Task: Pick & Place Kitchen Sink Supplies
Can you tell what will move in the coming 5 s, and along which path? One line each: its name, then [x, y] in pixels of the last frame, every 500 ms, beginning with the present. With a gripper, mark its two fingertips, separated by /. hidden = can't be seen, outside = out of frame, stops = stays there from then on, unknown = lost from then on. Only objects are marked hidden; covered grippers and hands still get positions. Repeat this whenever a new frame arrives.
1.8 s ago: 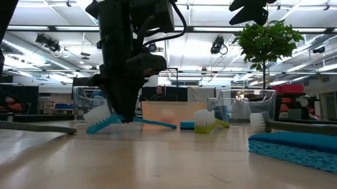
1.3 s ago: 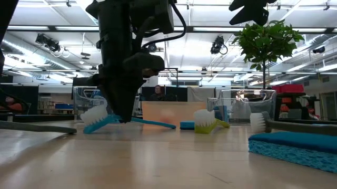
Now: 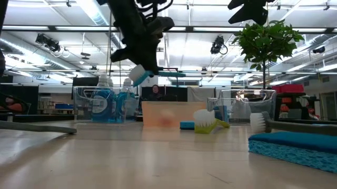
blue dish brush: [151, 75] [158, 75] [156, 77] [155, 77] [160, 82] [169, 81] [176, 82] [178, 89] [180, 94] hidden hidden
robot's left gripper: [153, 76]/[156, 74] [163, 74]/[166, 72] [161, 75]/[163, 74] [162, 74]/[164, 73] [167, 81]/[169, 80] [175, 80]/[177, 78] [177, 81]/[180, 79] [181, 89]/[183, 87] [180, 91]/[187, 85] [182, 86]/[191, 78] [191, 46]/[197, 33]

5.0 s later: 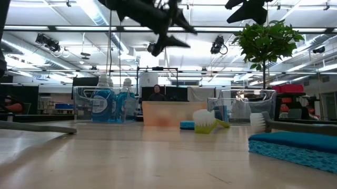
robot's left gripper: [191, 46]/[197, 33] outside outside outside outside outside [54, 62]/[6, 61] [40, 83]/outside [36, 127]/outside [28, 127]/outside [8, 132]/outside
robot's right gripper: [226, 9]/[228, 22] [227, 7]/[228, 21] [227, 8]/[228, 21] [227, 7]/[228, 21] [227, 7]/[228, 21] [229, 5]/[230, 20] outside/[236, 11] outside/[244, 13] outside/[246, 13] outside/[246, 13] outside/[244, 15]

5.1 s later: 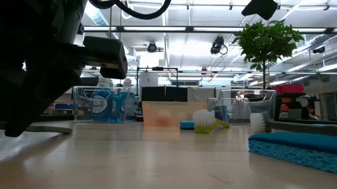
gray dish brush: [21, 128] [16, 114] [99, 46] [154, 36] [170, 44] [174, 52] [175, 58] [174, 72] [175, 80] [175, 87] [174, 95]
robot's left gripper: [5, 133]/outside [23, 120]/[10, 119] [102, 57]/[93, 57] [150, 42]/[145, 42] [166, 46]/[163, 47] [171, 54]/[169, 54] [175, 61]/[174, 61] [174, 79]/[175, 79] [174, 80]/[177, 79] [173, 85]/[177, 83] [173, 98]/[177, 97]
robot's right gripper: outside/[243, 15] outside/[243, 14] outside/[242, 14] outside/[242, 14] outside/[242, 14] [244, 3]/[240, 17] [236, 7]/[236, 20] stops

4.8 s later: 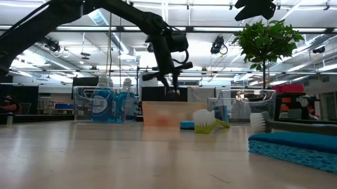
robot's left gripper: [173, 94]/[176, 93] [173, 98]/[179, 97] [172, 99]/[183, 96] [182, 75]/[191, 69] [188, 33]/[195, 23] outside outside outside outside outside outside
robot's right gripper: [236, 8]/[236, 20] [236, 9]/[236, 20] [236, 9]/[236, 20] [236, 9]/[236, 20] [248, 3]/[243, 18] [280, 8]/[259, 25] [286, 48]/[272, 64] [284, 93]/[287, 101] [287, 123]/[295, 124] [280, 122]/[289, 123] [277, 122]/[287, 123]

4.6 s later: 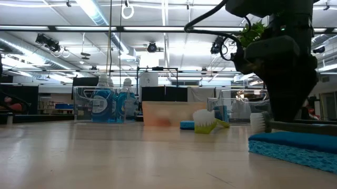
gray dish brush: [294, 125] [294, 125] [294, 125] [294, 125] [294, 125] [294, 125] [294, 125] [292, 125] [291, 125] [267, 109] [229, 84]
robot's left gripper: outside outside outside outside outside outside outside outside [29, 1]/outside outside outside
robot's right gripper: [278, 122]/[287, 123] [279, 122]/[288, 123] [283, 122]/[293, 124] [285, 122]/[294, 124] [284, 122]/[294, 124] [290, 138]/[301, 136] [294, 139]/[301, 138] [297, 139]/[298, 139] [297, 139]/[298, 139] [281, 121]/[282, 121] [228, 86]/[229, 87]

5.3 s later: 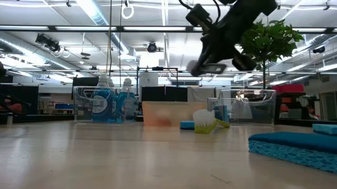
gray dish brush: [205, 68] [184, 63] [186, 67] [187, 62] [186, 52] [186, 58] [184, 56] [181, 54] [180, 52] [178, 51] [178, 50]
robot's right gripper: [196, 72]/[197, 72] [179, 63]/[179, 64] [181, 68]/[182, 69] [179, 62]/[179, 62] [180, 52]/[180, 52] [179, 62]/[180, 62] [176, 57]/[177, 57] [177, 53]/[178, 54] [176, 51]/[176, 52] [174, 49]/[174, 50] [176, 52]/[176, 52]

